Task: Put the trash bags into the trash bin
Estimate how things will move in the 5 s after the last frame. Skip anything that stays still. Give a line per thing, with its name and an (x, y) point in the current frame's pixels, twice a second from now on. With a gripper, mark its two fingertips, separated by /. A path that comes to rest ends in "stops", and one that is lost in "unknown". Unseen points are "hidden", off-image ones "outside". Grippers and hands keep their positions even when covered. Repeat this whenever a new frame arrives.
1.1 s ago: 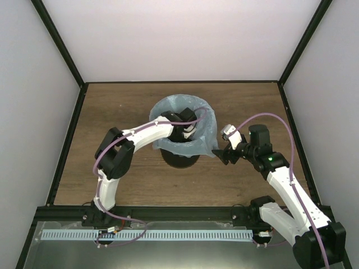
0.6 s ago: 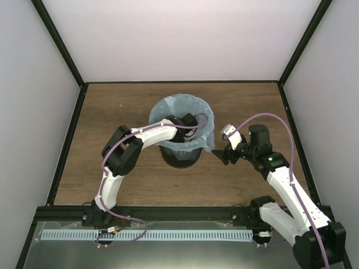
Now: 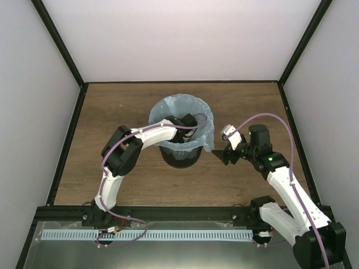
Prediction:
translucent blue trash bag: (181, 124) (182, 124) (182, 124) (183, 124) (183, 124) (183, 124) (183, 124) (183, 124) (187, 124) (191, 125) (192, 125)
black trash bin: (181, 132) (181, 132) (181, 132) (181, 132) (181, 132) (181, 132) (181, 132) (181, 132) (186, 132) (190, 132) (192, 132)
robot's left gripper: (173, 150)/(182, 156) (174, 142)/(184, 148) (176, 132)/(186, 138) (172, 109)/(185, 116) (189, 163)/(194, 172) (148, 158)/(162, 164) (120, 145)/(132, 136) (142, 117)/(153, 113) (156, 131)/(167, 131) (151, 134)/(164, 133) (138, 114)/(155, 113)
robot's right gripper: (212, 152)/(223, 138) (212, 152)/(223, 137) (212, 152)/(223, 137) (212, 152)/(223, 137) (212, 152)/(223, 137) (212, 153)/(223, 139) (212, 153)/(223, 139) (212, 153)/(223, 139) (216, 151)/(222, 145) (217, 151)/(228, 139) (224, 153)/(239, 137)

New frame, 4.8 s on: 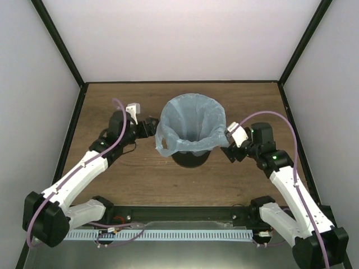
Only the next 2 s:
robot's left gripper: (144, 122)/(159, 120) (132, 109)/(152, 109) (118, 100)/(143, 101) stops
robot's right gripper: (221, 148)/(236, 134) (226, 150)/(242, 132) (237, 108)/(260, 96) (241, 82)/(266, 78) (246, 80)/(271, 79)

